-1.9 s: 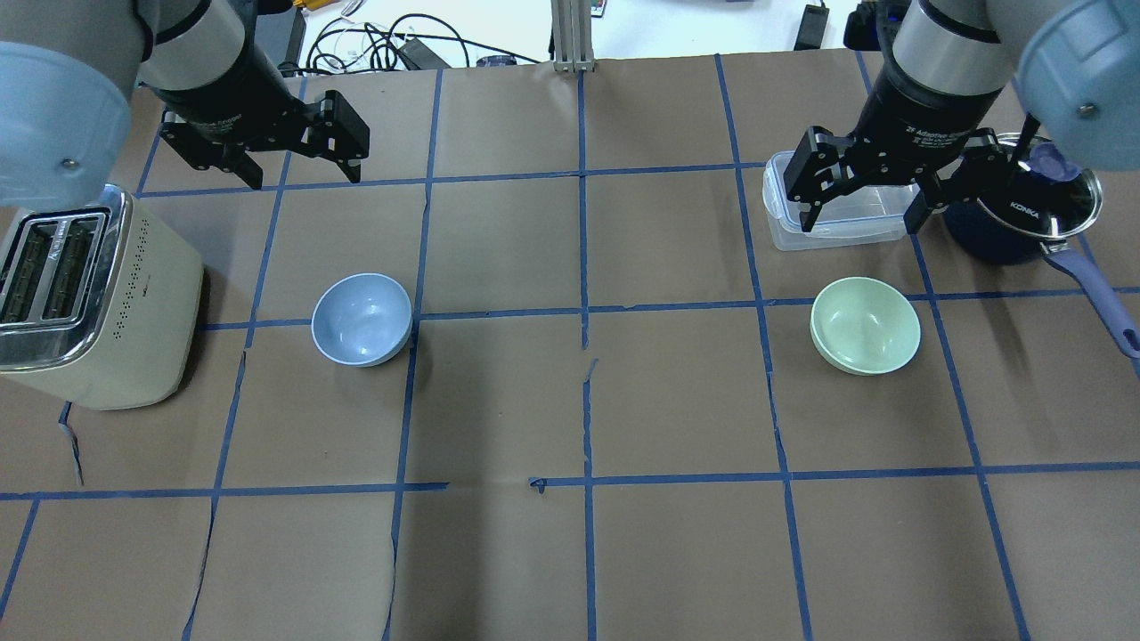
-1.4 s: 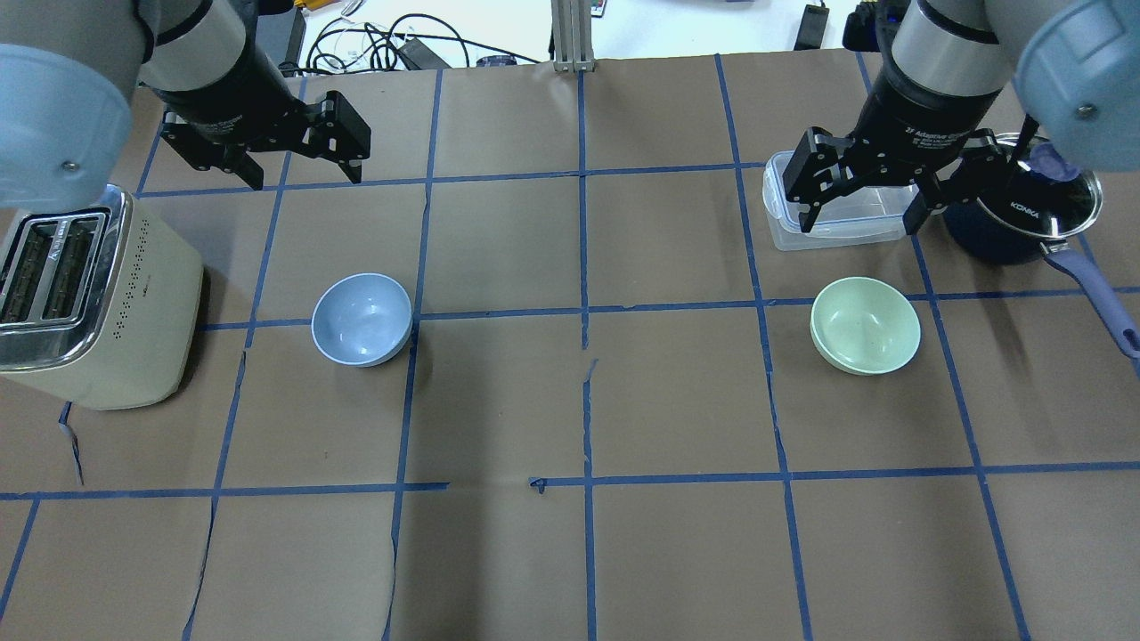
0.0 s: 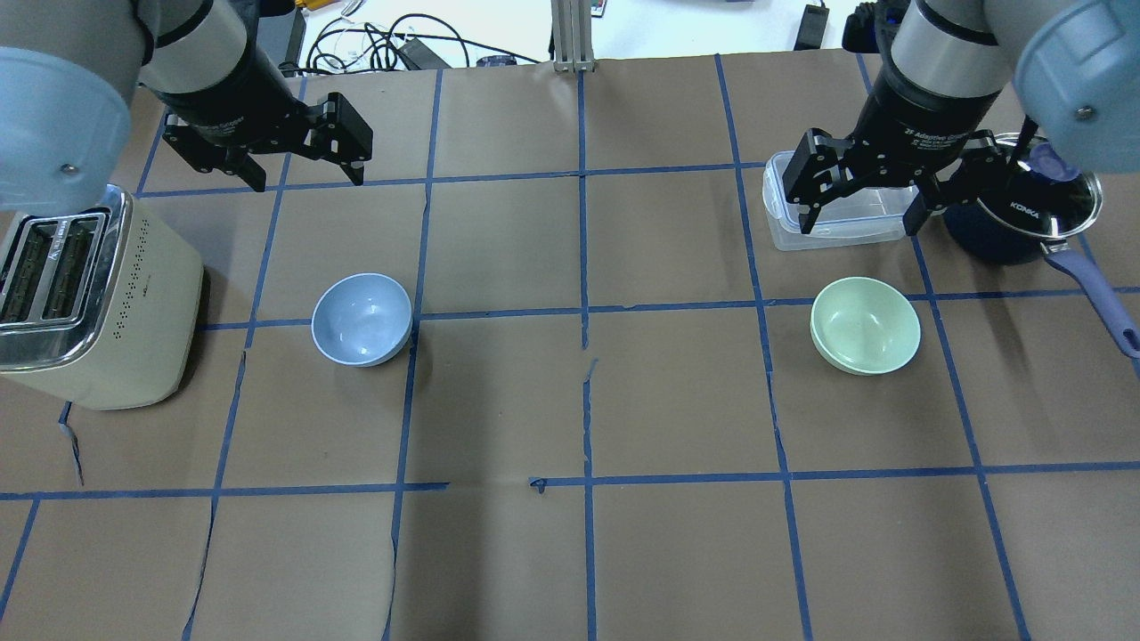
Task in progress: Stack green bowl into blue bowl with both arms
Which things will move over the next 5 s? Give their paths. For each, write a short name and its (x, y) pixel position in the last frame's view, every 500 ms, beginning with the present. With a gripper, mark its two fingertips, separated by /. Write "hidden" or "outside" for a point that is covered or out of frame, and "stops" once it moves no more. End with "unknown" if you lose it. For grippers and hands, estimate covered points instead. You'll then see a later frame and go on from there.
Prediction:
blue bowl: (362, 320) (362, 320) (362, 320) (362, 320) (362, 320) (362, 320) (365, 319) (380, 311) (490, 289) (541, 308) (572, 337)
robot's left gripper: (262, 187)/(354, 180) (262, 190)/(353, 183) (263, 191)/(354, 184) (254, 204)/(342, 200) (226, 271)/(300, 267) (269, 319)/(331, 310) (315, 330)/(343, 326) (354, 320)/(357, 319) (459, 308)/(462, 306) (519, 343)/(522, 342) (532, 352)/(535, 351)
robot's right gripper: (806, 226)/(902, 228) (806, 226)/(901, 228) (806, 226)/(901, 228) (806, 226)/(901, 228) (805, 226)/(901, 228) (804, 225)/(900, 229) (804, 222)/(897, 226) (802, 221)/(888, 223) (813, 238)/(891, 237) (800, 256)/(869, 252) (790, 279)/(856, 275)

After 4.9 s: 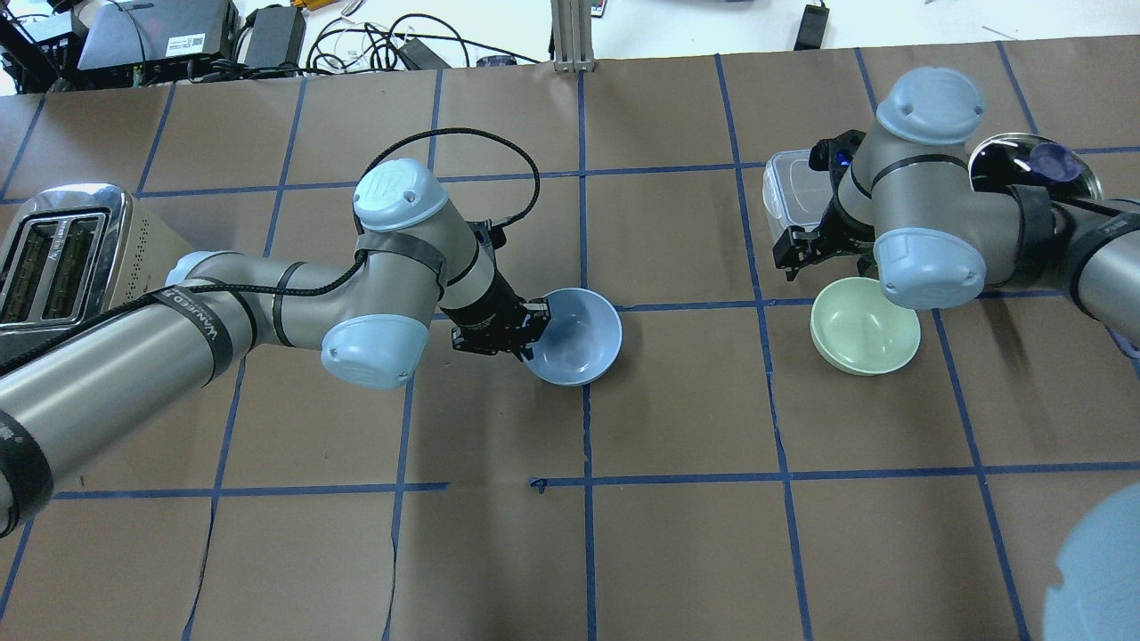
green bowl: (866, 326) (866, 326) (866, 326) (872, 303) (883, 269) (789, 254) (691, 274) (612, 305) (590, 318) (583, 326) (577, 333)
robot's left gripper: (530, 352)/(533, 351) (541, 352)/(545, 350) (519, 314)/(565, 292) (383, 249)/(451, 238) (273, 195)/(361, 195) stops
robot's right gripper: (792, 273)/(858, 269) (787, 295)/(851, 292) (797, 302)/(843, 301) (820, 298)/(823, 298) (826, 268)/(829, 268) (745, 241)/(748, 241) (616, 264)/(620, 265) (557, 294)/(560, 295) (535, 321)/(538, 322) (529, 323)/(540, 326) (517, 285)/(576, 299)

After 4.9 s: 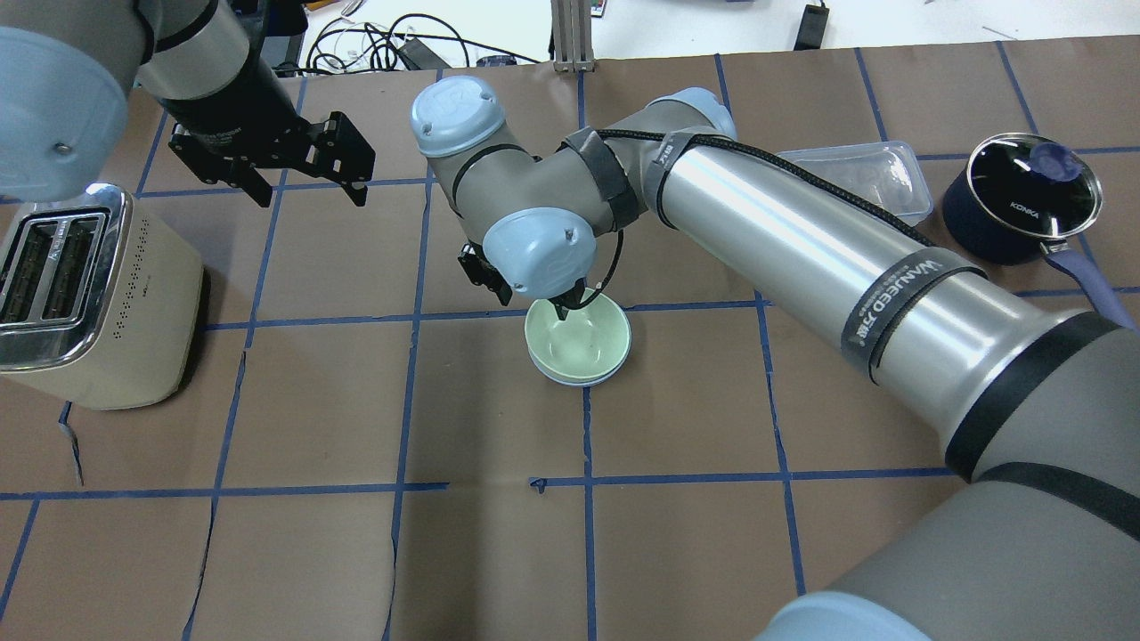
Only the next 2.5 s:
robot's right gripper: (517, 300)/(565, 312) (584, 215)/(653, 229) (702, 185)/(785, 189) (798, 220)/(890, 221) (819, 234)/(914, 234) (822, 232)/(918, 233)

